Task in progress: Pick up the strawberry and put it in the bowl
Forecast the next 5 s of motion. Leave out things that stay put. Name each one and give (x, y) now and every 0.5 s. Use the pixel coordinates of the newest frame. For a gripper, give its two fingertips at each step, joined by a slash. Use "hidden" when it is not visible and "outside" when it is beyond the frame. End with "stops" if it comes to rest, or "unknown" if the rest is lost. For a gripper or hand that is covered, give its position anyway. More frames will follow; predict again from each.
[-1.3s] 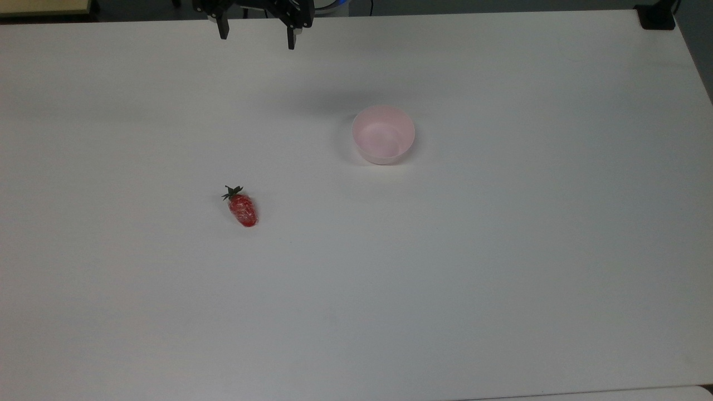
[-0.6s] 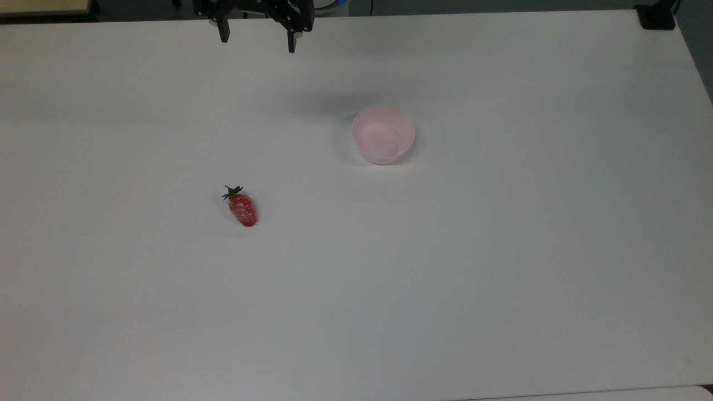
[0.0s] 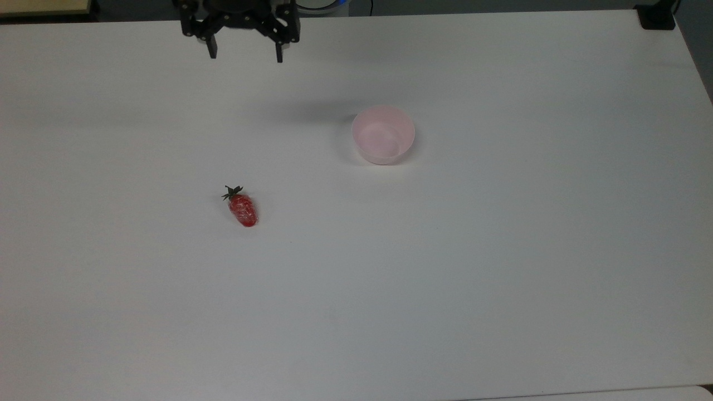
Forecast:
red strawberry: (242, 207) (242, 207) (242, 207) (242, 207) (242, 207) (244, 208) (271, 184) (342, 139) (379, 126) (388, 131) (385, 138)
black robot gripper: (214, 58)/(280, 62) (178, 125)/(240, 133) (180, 184)/(236, 191) (200, 203)/(251, 207) (219, 208)/(262, 211) (229, 210)/(259, 213) (257, 188)/(287, 189) (327, 144)/(357, 142) (366, 133)/(395, 125) (358, 120)/(399, 112) (297, 80)/(357, 85)

